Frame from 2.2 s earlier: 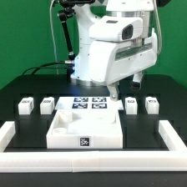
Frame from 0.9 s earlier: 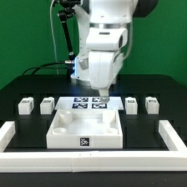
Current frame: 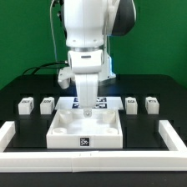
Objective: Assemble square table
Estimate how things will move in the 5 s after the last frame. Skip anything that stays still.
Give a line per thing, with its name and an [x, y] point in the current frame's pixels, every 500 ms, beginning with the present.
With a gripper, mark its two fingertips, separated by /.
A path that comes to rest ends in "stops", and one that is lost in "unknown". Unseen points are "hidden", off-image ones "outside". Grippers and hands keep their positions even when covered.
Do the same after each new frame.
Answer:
white square tabletop: [86, 129] [86, 130] [87, 131] [87, 132] [91, 133] [111, 137] [127, 139] [130, 139] stops
gripper: [87, 115]/[86, 104] [86, 124]/[86, 113] [86, 120]/[86, 118] [85, 119]/[85, 118] [88, 120]/[88, 119] [109, 128]/[109, 127] [123, 129]/[123, 128] [125, 129]/[124, 128] [125, 133]/[123, 123] [125, 134]/[123, 122] [129, 121]/[130, 111]

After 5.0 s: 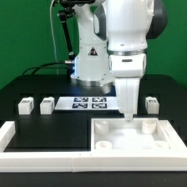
white table leg: [152, 105] [152, 105] [152, 105] [152, 105] [152, 105] [152, 105] [152, 105] [152, 105] [152, 105] [153, 103] [151, 92]
gripper: [129, 121]/[130, 111] [138, 112]/[147, 103] [135, 111]/[151, 104] [150, 104]/[173, 100] [149, 103]/[173, 101] [145, 101]/[168, 100] [145, 102]/[168, 102] [143, 104]/[165, 104] [144, 105]/[165, 106] [150, 105]/[160, 105] [149, 99]/[159, 99]

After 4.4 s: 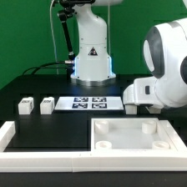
white table leg: [153, 105] [152, 94] [151, 87] [152, 84] [155, 83] [154, 86] [155, 81] [162, 108] [164, 119] [164, 125] [163, 128]
gripper: [150, 105]/[160, 105] [150, 103]/[159, 104] [145, 78]/[156, 78] [147, 82]/[158, 81] [150, 79]/[162, 78] [146, 78]/[160, 76] [146, 72]/[161, 71] [151, 97]/[166, 95] [157, 111]/[172, 109] [155, 115]/[170, 113] [154, 120]/[169, 118]

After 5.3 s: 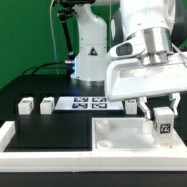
gripper: [155, 120]/[169, 118] [147, 121]/[176, 117] [145, 121]/[178, 117] [150, 116]/[184, 112] [142, 120]/[176, 115] [146, 124]/[180, 119] [155, 122]/[171, 122] [157, 119]/[171, 122] [162, 119]/[169, 124] [157, 116]/[181, 123] [150, 119]/[184, 121]

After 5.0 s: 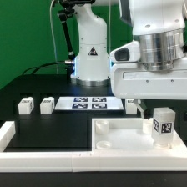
gripper: [150, 119]/[184, 121] [147, 125]/[180, 121] [156, 123]/[172, 122] [156, 122]/[169, 125] [157, 122]/[166, 126] [155, 120]/[185, 124] [151, 122]/[185, 122] [151, 124]/[184, 121] [158, 123]/[174, 123] [159, 122]/[173, 124] [160, 122]/[170, 126]

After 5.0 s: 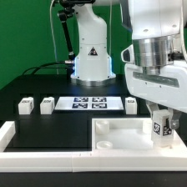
gripper: [160, 122]/[170, 126] [145, 123]/[177, 126] [143, 125]/[178, 124] [145, 130]/[175, 124] [153, 128]/[168, 127] [153, 126]/[168, 128] [154, 125]/[165, 129] [158, 125]/[163, 130] [151, 125]/[179, 131] [148, 125]/[183, 126] [153, 127]/[179, 125]

